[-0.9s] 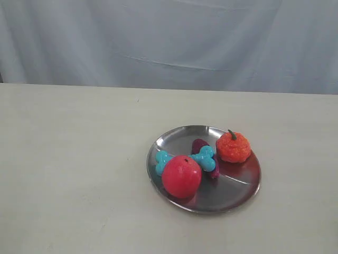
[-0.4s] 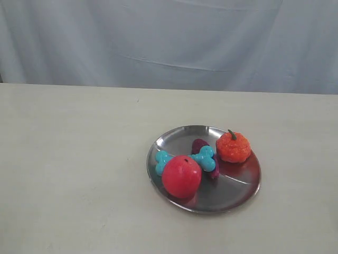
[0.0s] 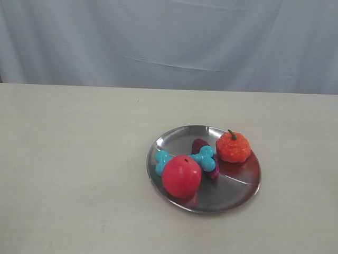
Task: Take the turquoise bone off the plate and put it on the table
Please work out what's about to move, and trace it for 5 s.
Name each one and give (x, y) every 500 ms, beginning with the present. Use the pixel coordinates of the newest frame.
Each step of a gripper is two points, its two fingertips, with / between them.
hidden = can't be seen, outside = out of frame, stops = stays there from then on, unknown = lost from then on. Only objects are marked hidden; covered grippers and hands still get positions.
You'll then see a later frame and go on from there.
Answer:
turquoise toy bone: (185, 161) (185, 161) (185, 161) (185, 161) (185, 161) (185, 161) (185, 161) (202, 148) (287, 93) (306, 119) (292, 160)
red apple: (182, 176) (182, 176) (182, 176) (182, 176) (182, 176) (182, 176) (183, 181) (178, 175) (173, 166) (171, 163) (171, 163)
black robot gripper: outside outside (281, 67)/(274, 52) (218, 121)/(219, 113) (191, 149)/(196, 143) (187, 154)/(193, 148) (188, 165)/(192, 154) (204, 156)/(208, 148) (287, 99)/(294, 94) (302, 123)/(314, 121) (286, 164)/(301, 163)

